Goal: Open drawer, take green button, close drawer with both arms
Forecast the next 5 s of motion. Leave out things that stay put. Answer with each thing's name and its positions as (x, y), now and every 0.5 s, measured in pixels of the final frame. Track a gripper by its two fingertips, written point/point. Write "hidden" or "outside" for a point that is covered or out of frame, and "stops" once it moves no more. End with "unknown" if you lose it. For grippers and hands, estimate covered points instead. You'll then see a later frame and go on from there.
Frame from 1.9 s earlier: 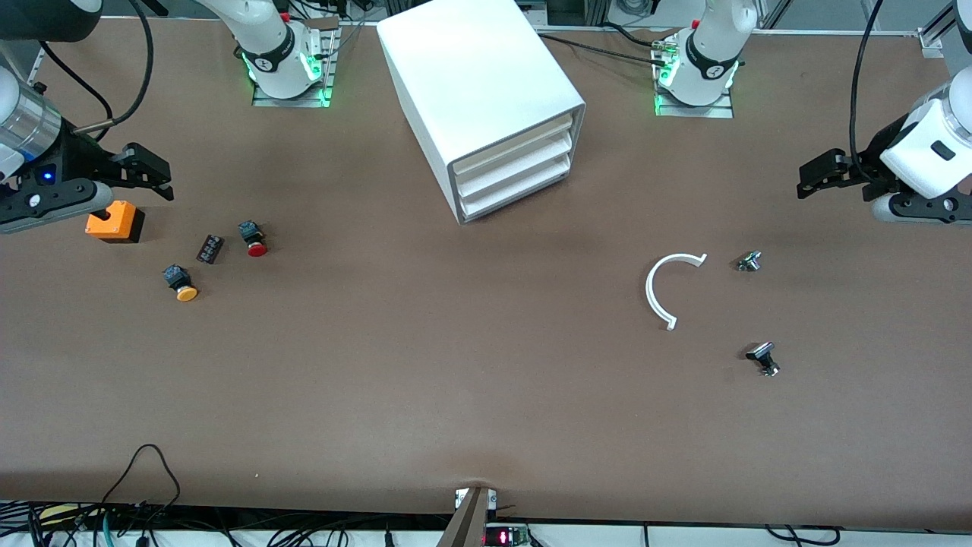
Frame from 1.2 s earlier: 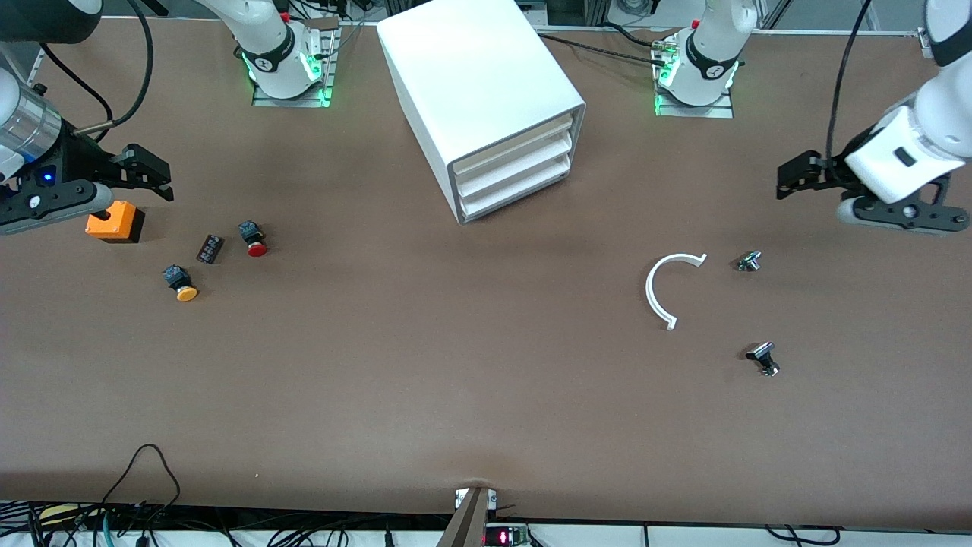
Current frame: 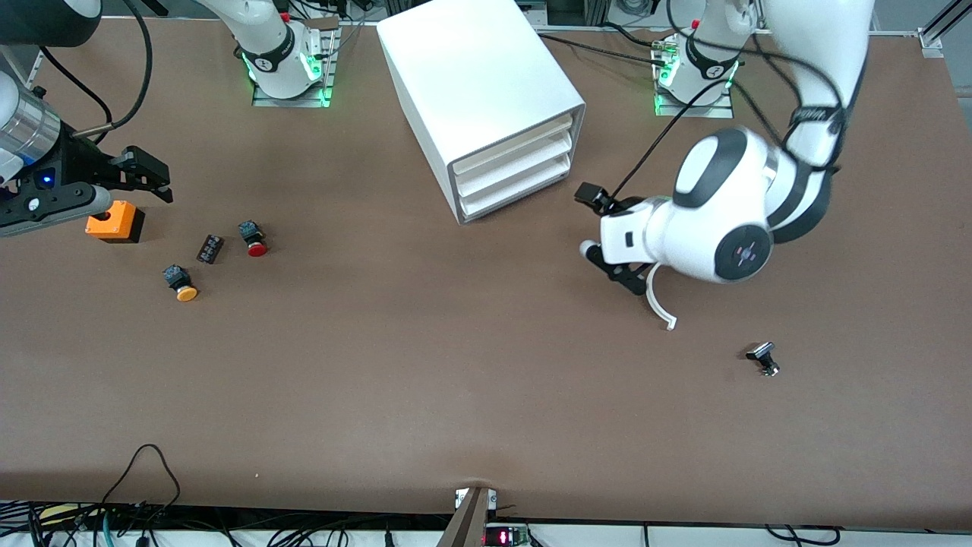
white bottom drawer: (497, 150) (497, 150) (497, 150) (497, 150) (497, 150) (497, 150) (497, 150) (497, 150) (497, 150) (503, 159) (512, 173)
robot's left gripper: (579, 197)/(613, 224) (551, 194)/(569, 226) (528, 187)/(539, 220) (515, 187)/(523, 219) (509, 185)/(516, 216) (501, 174)/(507, 205) (501, 171)/(506, 200) (506, 182)/(507, 190) (506, 183)/(507, 187) (516, 195)/(517, 199) (523, 212)/(524, 215)

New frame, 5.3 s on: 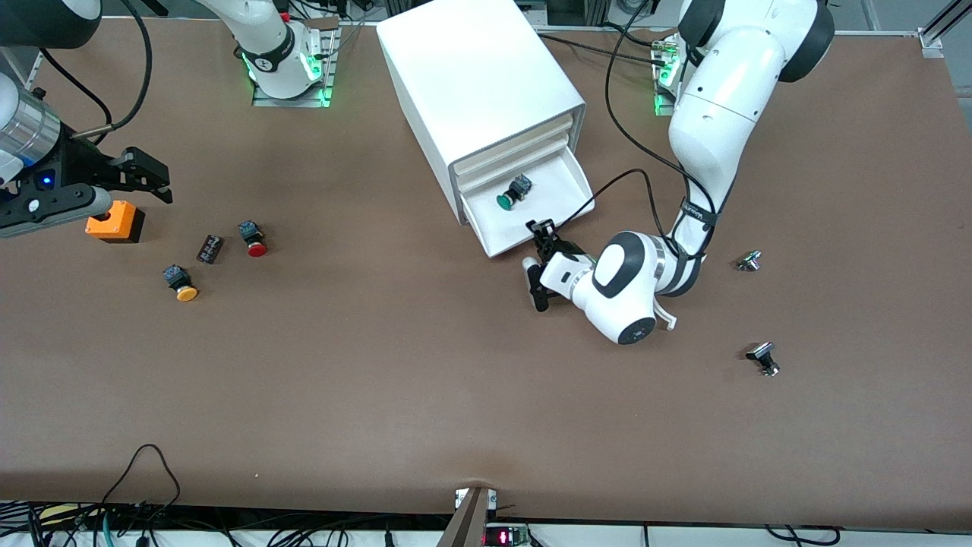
white bottom drawer: (518, 181) (527, 196) (535, 213) (538, 222) stops
green push button: (513, 191) (523, 206) (532, 222) (535, 232) stops
robot's left gripper: (528, 224)/(529, 228) (537, 239)/(538, 242) (548, 256)/(549, 260) (547, 271)/(550, 281) (545, 274)/(559, 306) (560, 273)/(576, 305) (602, 267)/(626, 302) (674, 265)/(716, 294) (757, 275)/(808, 288) (788, 268)/(843, 276) (812, 253)/(868, 260)
robot's right gripper: (106, 215)/(167, 199) (105, 215)/(166, 199) (105, 215)/(166, 199) (107, 217)/(168, 201) (122, 228)/(180, 212) (153, 226)/(208, 207) (201, 222)/(252, 206) (302, 224)/(354, 222) (399, 223)/(446, 236) (486, 214)/(524, 236) (517, 212)/(551, 236)

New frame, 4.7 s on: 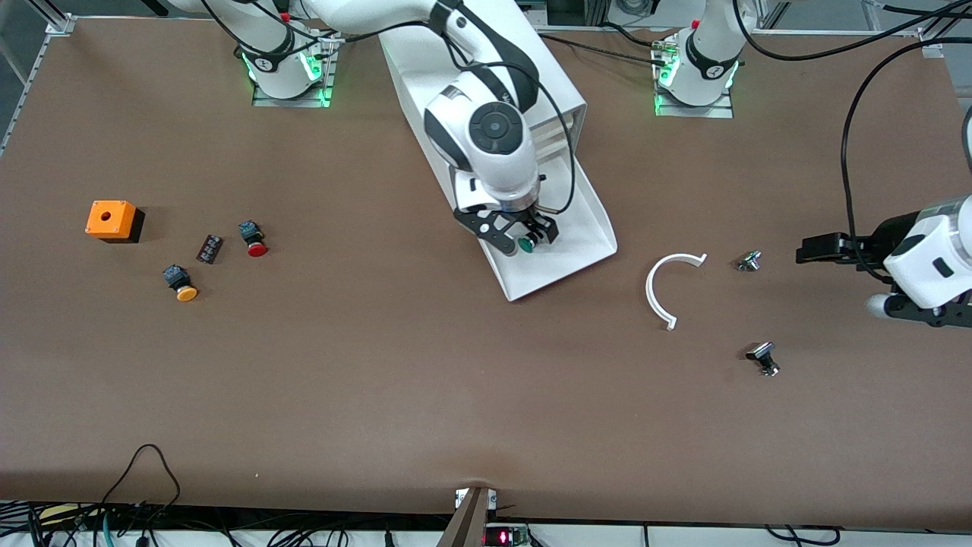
white bottom drawer: (538, 222) (538, 222) (538, 222) (538, 222) (538, 222) (538, 222) (538, 222) (538, 222) (528, 205) (519, 185) (509, 168)
green push button: (535, 232) (535, 232) (535, 232) (535, 232) (505, 236) (414, 258) (304, 290) (246, 315) (224, 329) (224, 336) (226, 338)
robot's left gripper: (798, 258)/(854, 265) (817, 247)/(873, 254) (797, 240)/(850, 246) (701, 285)/(752, 278) (615, 317)/(658, 298) (583, 328)/(619, 304) (563, 313)/(597, 292) (553, 298)/(589, 281) (537, 278)/(573, 262) (527, 249)/(564, 235) (516, 233)/(552, 219)
robot's right gripper: (506, 214)/(541, 237) (516, 213)/(549, 236) (517, 219)/(547, 239) (525, 229)/(538, 238) (504, 234)/(520, 243) (413, 243)/(434, 249) (299, 278)/(320, 278) (240, 304)/(258, 301) (213, 325)/(231, 321) (219, 340)/(236, 335) (210, 341)/(250, 330)

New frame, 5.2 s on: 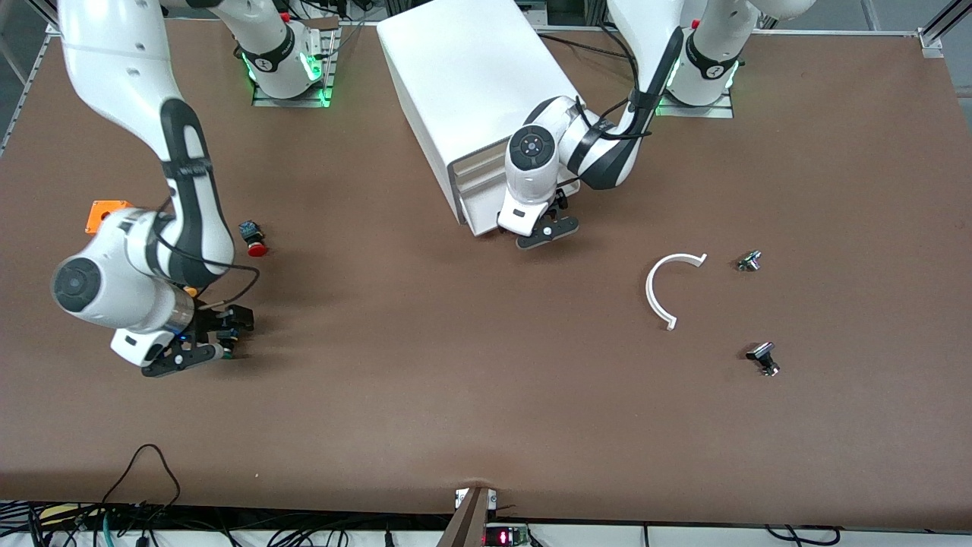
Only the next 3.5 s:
robot's left gripper: (512, 229)/(548, 216) (501, 213)/(537, 200) (498, 206)/(534, 194) (511, 228)/(547, 214) (589, 277)/(626, 256) (692, 269)/(737, 251) (784, 236)/(840, 228) (792, 203)/(853, 206)
robot's right gripper: (207, 338)/(248, 326) (160, 298)/(207, 280) (110, 245)/(163, 222) (98, 226)/(153, 202) (89, 217)/(145, 194) (101, 214)/(158, 196) (97, 216)/(155, 199) (75, 222)/(138, 206)

